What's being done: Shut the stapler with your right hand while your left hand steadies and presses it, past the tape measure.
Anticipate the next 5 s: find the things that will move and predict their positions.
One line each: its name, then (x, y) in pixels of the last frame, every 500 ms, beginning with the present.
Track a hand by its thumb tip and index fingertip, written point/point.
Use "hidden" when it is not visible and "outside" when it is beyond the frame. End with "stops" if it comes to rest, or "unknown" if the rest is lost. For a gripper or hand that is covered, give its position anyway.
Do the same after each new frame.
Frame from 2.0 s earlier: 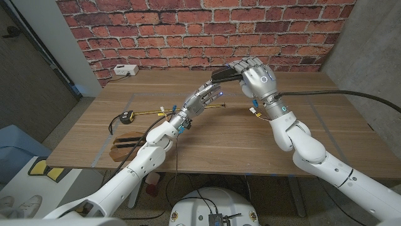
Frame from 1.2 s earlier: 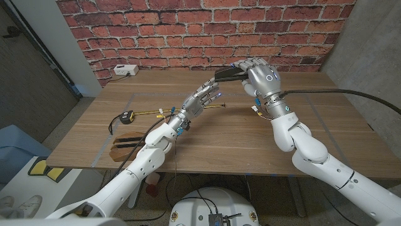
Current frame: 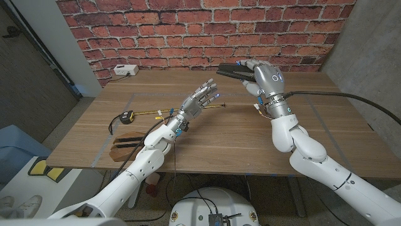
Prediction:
black stapler: (236, 72) (236, 71) (236, 70) (235, 69) (235, 69) (237, 69) (237, 70) (235, 71) (233, 73) (231, 75) (228, 76)
right robot hand: (243, 82)/(237, 63) (240, 81)/(239, 62) (238, 80)/(239, 62) (235, 79)/(239, 62) (233, 77)/(240, 63) (233, 76)/(242, 65) (234, 75)/(242, 66) (233, 75)/(241, 67) (231, 75)/(238, 68) (229, 76)/(236, 70) (227, 78)/(234, 71)

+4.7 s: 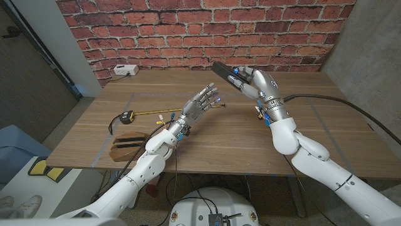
black stapler: (230, 75) (226, 76) (223, 77) (221, 80) (221, 83) (221, 85) (220, 86) (220, 87) (219, 87) (216, 86) (214, 87)
right robot hand: (229, 77)/(236, 70) (225, 78)/(232, 71) (222, 80)/(229, 72) (221, 83)/(227, 75) (220, 87)/(226, 78) (219, 89)/(226, 80) (219, 88)/(224, 81) (219, 88)/(223, 82) (218, 88)/(222, 82) (215, 87)/(219, 81) (214, 88)/(217, 82)

